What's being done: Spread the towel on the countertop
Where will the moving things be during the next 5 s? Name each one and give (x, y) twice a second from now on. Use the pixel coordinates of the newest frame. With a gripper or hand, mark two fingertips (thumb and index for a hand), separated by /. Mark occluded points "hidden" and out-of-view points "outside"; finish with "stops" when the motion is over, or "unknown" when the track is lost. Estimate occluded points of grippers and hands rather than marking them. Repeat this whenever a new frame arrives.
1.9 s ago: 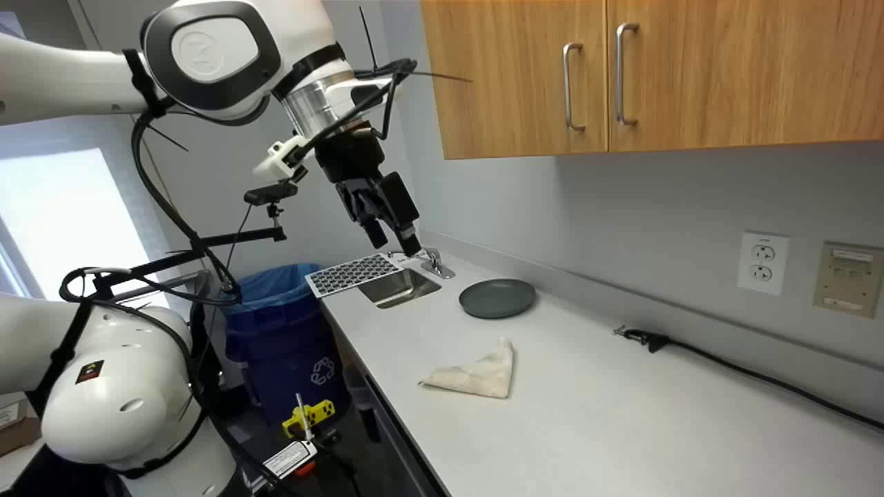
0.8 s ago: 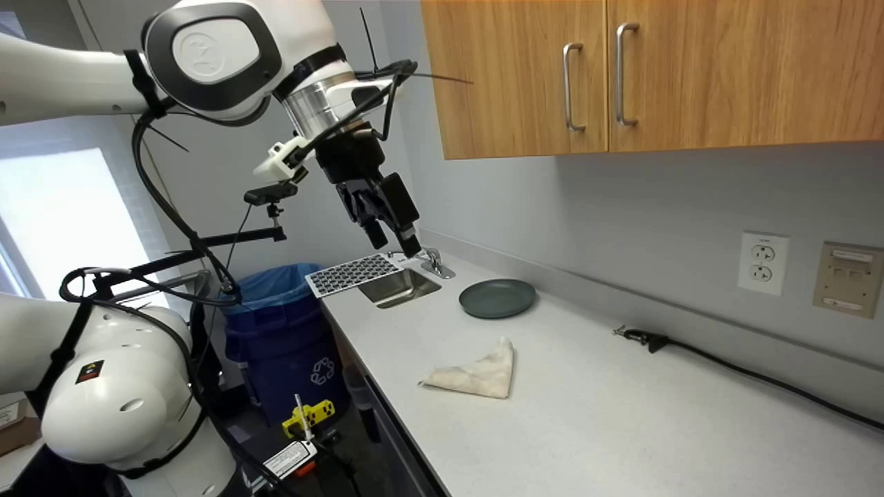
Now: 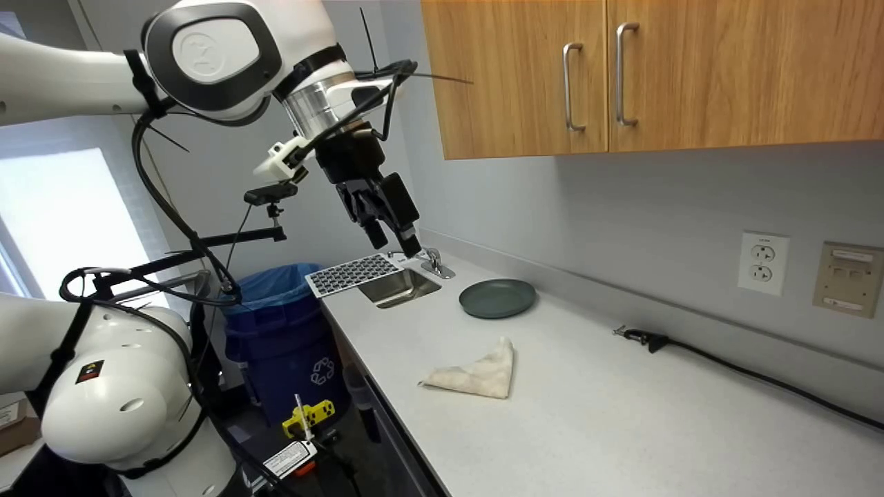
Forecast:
gripper: (414, 252)/(384, 246) (414, 253)/(384, 247) (413, 257)/(383, 250) (413, 258)/(383, 251) (414, 259)/(381, 253) (414, 260)/(381, 254) (417, 249)/(384, 244) (430, 214)/(399, 214) (435, 215)/(403, 214) (441, 257)/(410, 254) (445, 301)/(416, 294)

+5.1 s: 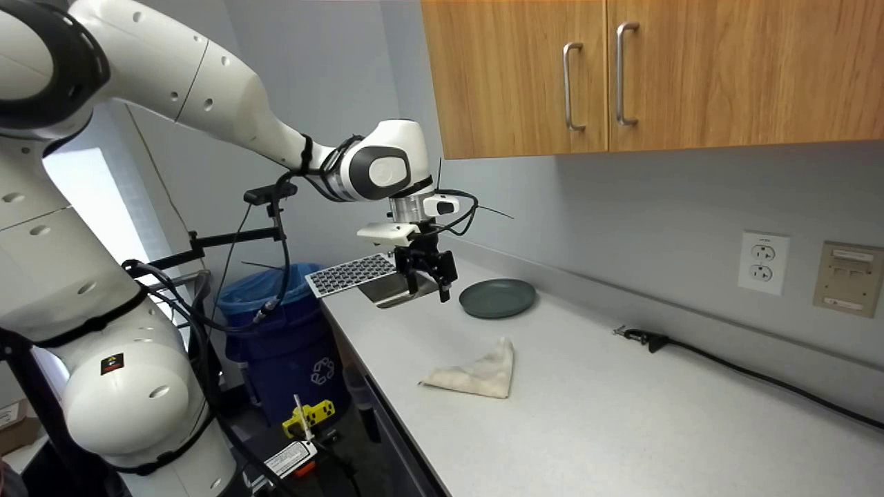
human hand: outside (35, 387)/(58, 382) (43, 387)/(65, 386) (57, 387)/(75, 391) (68, 388)/(85, 397) (72, 394)/(88, 403) (72, 398)/(88, 406) (72, 398)/(88, 406) (63, 379)/(80, 385) (53, 359)/(71, 363) (43, 340)/(62, 341)
gripper: (445, 300)/(416, 294) (445, 307)/(416, 299) (454, 337)/(427, 327) (454, 355)/(429, 343) (456, 368)/(430, 357) (465, 368)/(437, 359) (474, 372)/(445, 364) (476, 373)/(447, 366) (476, 376)/(448, 370) (468, 377)/(457, 375) (461, 364)/(460, 364)

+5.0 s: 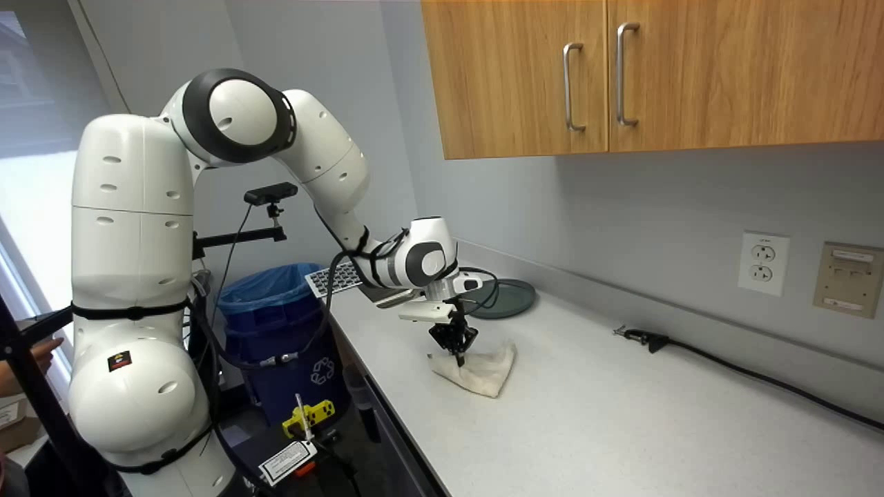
stained beige towel: (478, 370) (447, 337) (420, 312) (422, 306) (406, 304) (435, 324) (462, 356) (475, 383) (478, 396) stops
human hand: (43, 340)/(62, 341) (10, 294)/(26, 294) outside outside (11, 316)/(26, 324) (19, 390)/(26, 405) (30, 422)/(38, 431) (32, 422)/(40, 429) (23, 400)/(34, 407) (43, 387)/(63, 385) (61, 380)/(77, 389)
gripper: (461, 364)/(460, 364) (439, 309)/(438, 309) (422, 264)/(421, 264) (422, 261)/(421, 261) (410, 262)/(409, 262) (446, 292)/(445, 292) (475, 341)/(475, 341) (492, 374)/(485, 374) (500, 373)/(474, 374) (464, 354)/(438, 348) (453, 352)/(429, 342)

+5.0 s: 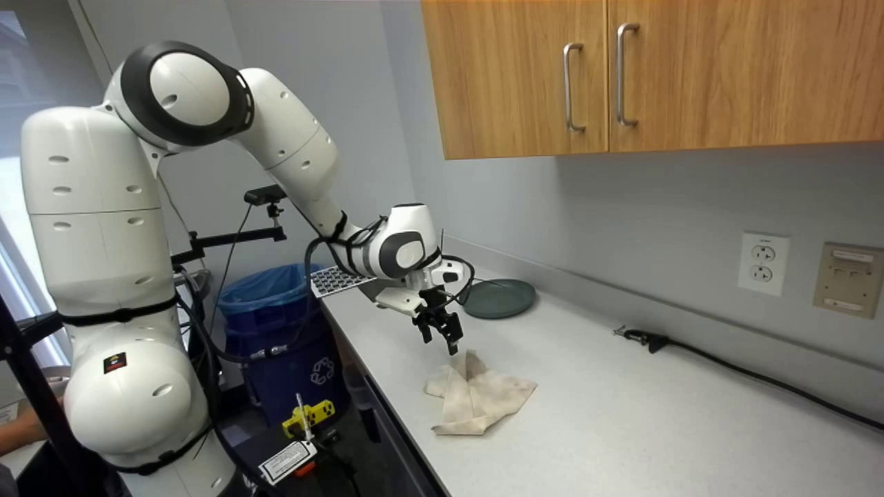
stained beige towel: (478, 396) (478, 396) (478, 396) (478, 396) (478, 396) (479, 395) (488, 392) (497, 389) (503, 389) stops
human hand: (61, 380)/(77, 389) (62, 403)/(77, 414) (58, 429)/(75, 438) (76, 447)/(93, 456) (80, 449)/(97, 457) (83, 449)/(100, 457) (91, 451)/(108, 464) (98, 453)/(116, 470) (93, 442)/(113, 458) (62, 407)/(81, 415) (48, 395)/(68, 400)
gripper: (453, 352)/(429, 342) (474, 354)/(451, 344) (491, 364)/(479, 359) (486, 377)/(486, 377) (498, 379)/(498, 379) (501, 381)/(501, 381) (516, 380)/(516, 380) (535, 379)/(535, 379) (550, 380)/(550, 380) (546, 374)/(546, 374) (525, 350)/(525, 350)

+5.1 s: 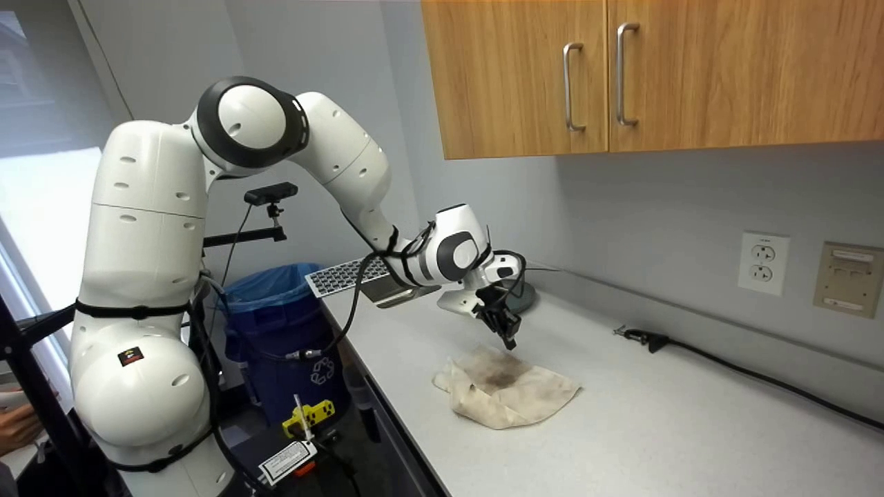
human hand: (46, 393)/(66, 399) (48, 391)/(67, 392) (51, 389)/(69, 387) (62, 400)/(79, 403) (72, 408)/(89, 417) (76, 406)/(92, 414) (76, 406)/(93, 414) (64, 383)/(81, 391) outside outside outside
gripper: (512, 347)/(512, 347) (472, 351)/(471, 351) (465, 354)/(449, 348) (457, 357)/(428, 347) (468, 367)/(436, 358) (471, 368)/(440, 361) (466, 369)/(449, 364) (460, 367)/(459, 367) (461, 355)/(460, 355) (440, 365)/(440, 365) (418, 385)/(417, 385)

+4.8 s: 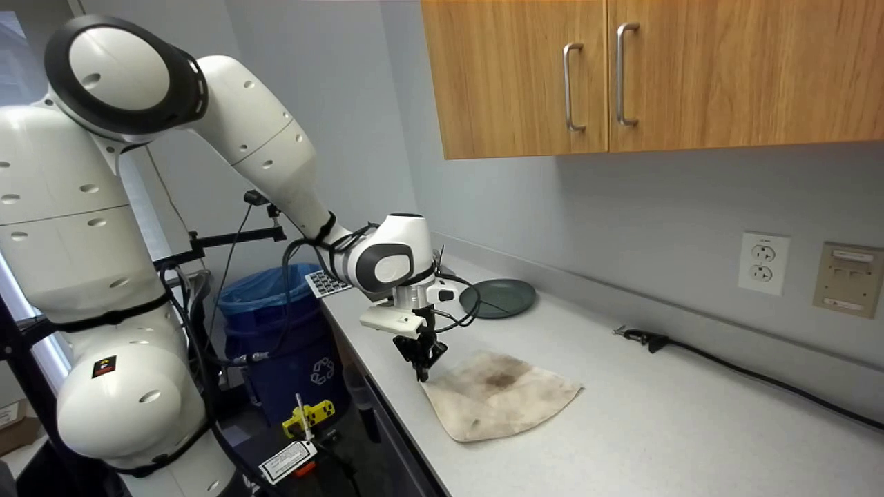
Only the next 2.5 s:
gripper: (424, 379)/(423, 379) (419, 390)/(410, 387) (432, 385)/(405, 376) (445, 348)/(413, 340) (446, 303)/(416, 298) (440, 287)/(412, 283)

